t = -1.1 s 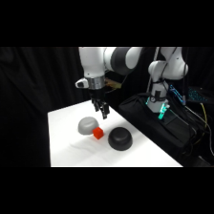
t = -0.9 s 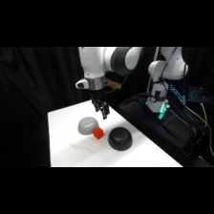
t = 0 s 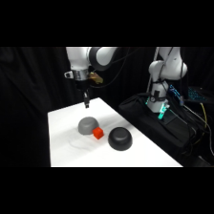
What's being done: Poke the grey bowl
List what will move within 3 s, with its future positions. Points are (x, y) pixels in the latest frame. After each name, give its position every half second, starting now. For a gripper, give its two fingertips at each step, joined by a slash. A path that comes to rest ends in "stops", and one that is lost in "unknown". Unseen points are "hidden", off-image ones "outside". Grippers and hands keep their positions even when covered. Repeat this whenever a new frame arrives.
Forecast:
black robot gripper: (87, 108)/(86, 102) (85, 108)/(85, 103) (84, 115)/(85, 113) (86, 118)/(87, 117) (88, 121)/(89, 120) (87, 118)/(88, 117) (87, 111)/(88, 110)

